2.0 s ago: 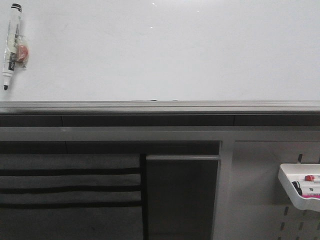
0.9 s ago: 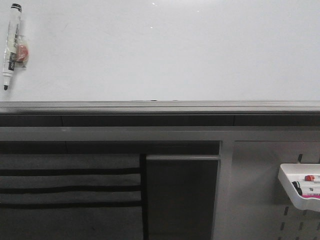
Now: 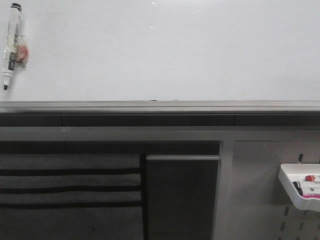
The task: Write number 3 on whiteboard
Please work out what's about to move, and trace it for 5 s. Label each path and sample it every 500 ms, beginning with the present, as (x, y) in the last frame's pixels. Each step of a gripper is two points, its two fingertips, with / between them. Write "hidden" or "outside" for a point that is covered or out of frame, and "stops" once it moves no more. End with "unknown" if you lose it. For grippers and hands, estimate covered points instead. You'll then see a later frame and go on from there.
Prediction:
left gripper: outside outside outside outside outside outside outside (27, 65)/(17, 47) (36, 73)/(35, 54) (28, 71)/(36, 55) (20, 68)/(29, 49)

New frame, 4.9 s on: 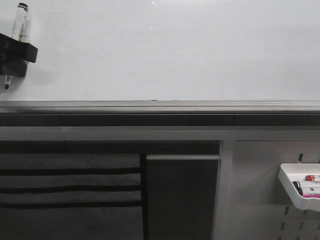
black whiteboard marker with taped red magnet: (17, 46) (3, 26) (23, 5) (81, 12) (140, 19) (137, 21) (137, 22) (138, 23) (140, 24) (149, 18) hidden
left gripper: (25, 71)/(35, 55) (3, 58)/(2, 23) (17, 36)/(12, 6) (69, 52)/(65, 13) (122, 67)/(118, 20) (117, 69)/(113, 22) (117, 70)/(112, 23) (118, 71)/(114, 24) (119, 72)/(115, 24) (117, 67)/(120, 31) outside
right gripper: outside outside outside outside outside (189, 10)/(182, 0) (184, 15)/(178, 3) (181, 18)/(175, 4) (182, 19)/(176, 5) (192, 14)/(186, 2) outside

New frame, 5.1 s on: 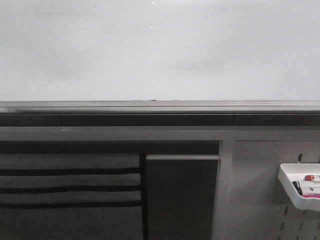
black whiteboard marker with taped red magnet: hidden (295, 0) (210, 4) (207, 13) (201, 22) (184, 33) (166, 44) (208, 12) (227, 4) (230, 4) (230, 4)
left gripper: outside outside outside outside outside outside outside outside (168, 35)/(167, 10) (193, 46)/(190, 16) (198, 51)/(195, 19)
right gripper: outside outside outside outside (207, 19)/(219, 20) (189, 30)/(203, 31) (172, 41)/(187, 42) outside outside outside outside

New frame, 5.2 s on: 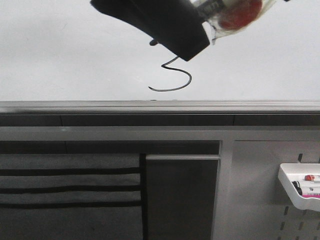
black whiteboard marker with taped red magnet: (230, 4) (132, 8) (34, 13) (9, 23) (10, 36) (13, 39) stops
left gripper: (198, 52)/(195, 19) (116, 43)/(111, 18) (32, 40)/(31, 15) (11, 49)/(16, 22) (13, 61)/(22, 36) (18, 46)/(16, 19) outside outside outside outside outside

